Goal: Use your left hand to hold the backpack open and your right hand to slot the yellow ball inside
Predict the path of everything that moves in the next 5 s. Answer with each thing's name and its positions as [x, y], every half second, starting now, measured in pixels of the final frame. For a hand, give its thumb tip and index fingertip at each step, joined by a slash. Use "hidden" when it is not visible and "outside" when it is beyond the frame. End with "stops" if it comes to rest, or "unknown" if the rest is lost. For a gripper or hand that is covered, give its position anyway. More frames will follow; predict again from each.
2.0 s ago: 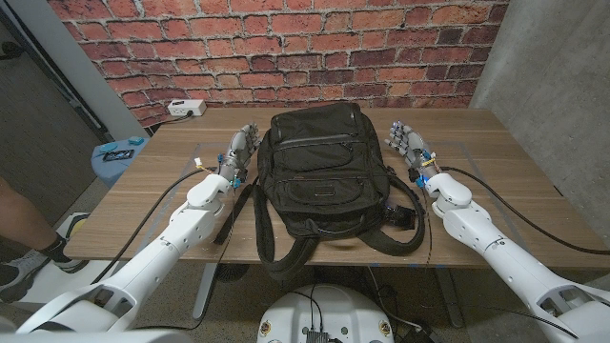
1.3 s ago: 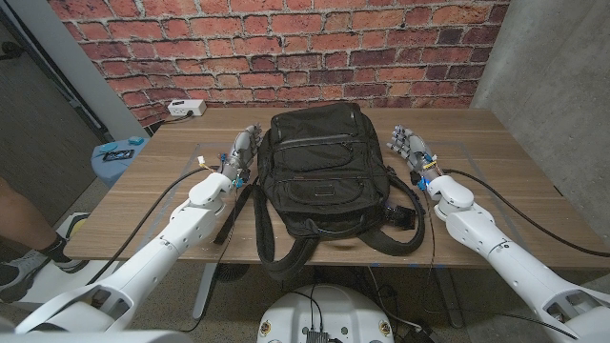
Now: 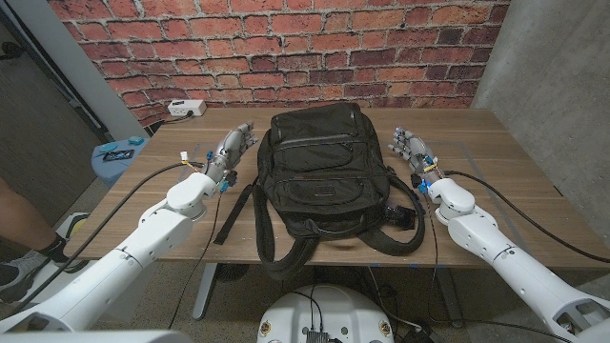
left robot hand: [257, 139]/[253, 122] [255, 137]/[256, 120] [257, 133]/[259, 119] [259, 130]/[263, 117] [262, 129]/[265, 115] [267, 134]/[269, 117] [276, 140]/[274, 120] [282, 150]/[281, 126] [286, 161]/[287, 134] [289, 170]/[293, 141] [291, 178]/[296, 147]

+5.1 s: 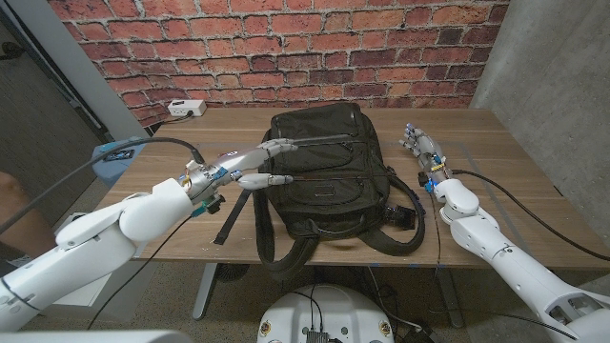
left robot hand: [292, 179]/[296, 148] [286, 186]/[292, 152] [281, 191]/[289, 155] [278, 199]/[289, 160] [276, 207]/[290, 165] [273, 210]/[290, 168] [270, 213]/[288, 171] [270, 214]/[289, 173] [272, 216]/[289, 177] stops
right robot hand: [400, 142]/[407, 128] [401, 144]/[409, 128] [403, 144]/[411, 129] [405, 144]/[413, 130] [407, 144]/[415, 130] [410, 144]/[418, 131] [412, 145]/[421, 132] [413, 146]/[422, 133] [415, 148]/[424, 135] [417, 149]/[427, 136] [419, 151]/[428, 138]

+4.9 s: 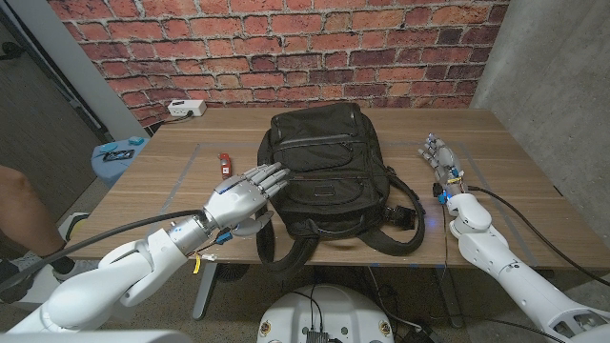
left robot hand: [272, 213]/[288, 181] [271, 212]/[287, 182] [276, 214]/[290, 184] [278, 214]/[292, 183] [279, 213]/[287, 193] [282, 212]/[289, 193] [284, 206]/[289, 189] [285, 200]/[289, 185] [283, 194]/[286, 179] [282, 185]/[286, 170] [281, 174]/[285, 159]

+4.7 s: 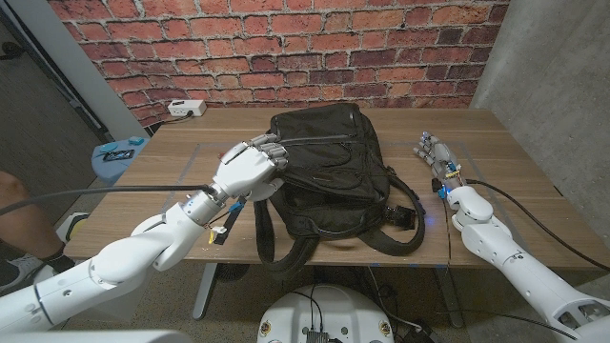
left robot hand: [282, 181]/[286, 166] [281, 170]/[284, 154] [279, 159]/[282, 142] [280, 148]/[283, 131] [279, 138]/[282, 121] [278, 131]/[281, 114] [276, 124]/[279, 106] [276, 118]/[278, 100] [280, 116]/[281, 99] [284, 113]/[284, 98] [288, 111]/[287, 96]
right robot hand: [414, 150]/[422, 136] [414, 146]/[422, 132] [415, 143]/[422, 128] [415, 141]/[421, 125] [413, 141]/[417, 123] [415, 142]/[415, 125] [421, 141]/[415, 128] [425, 144]/[417, 134] [425, 148]/[419, 141] [425, 152]/[421, 149] [425, 157]/[430, 153]

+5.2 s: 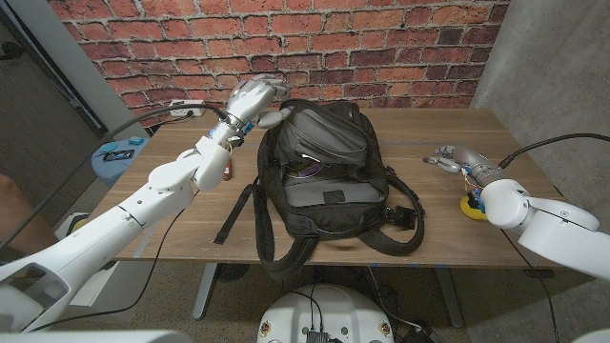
left robot hand: [290, 111]/[288, 95] [296, 109]/[293, 94] [300, 108]/[296, 94] [301, 108]/[298, 95] [302, 108]/[299, 95] stops
right robot hand: [424, 160]/[436, 153] [428, 166]/[441, 158] [434, 171]/[448, 163] [441, 178]/[457, 169] [449, 188]/[468, 177] [456, 195]/[475, 183] [460, 201]/[479, 188] [459, 205]/[476, 192] [457, 208]/[475, 195] stops

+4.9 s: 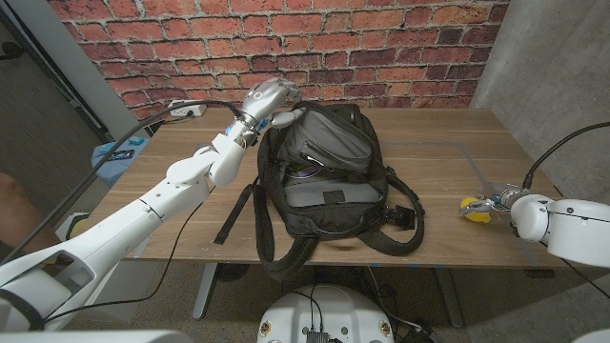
right robot hand: [458, 212]/[477, 198] [459, 212]/[477, 198] [459, 212]/[476, 198] [458, 212]/[476, 197] [458, 212]/[476, 197] [458, 212]/[476, 197] [457, 212]/[476, 198] [459, 216]/[478, 200] [460, 221]/[480, 202] [463, 224]/[484, 207] [465, 223]/[487, 207]

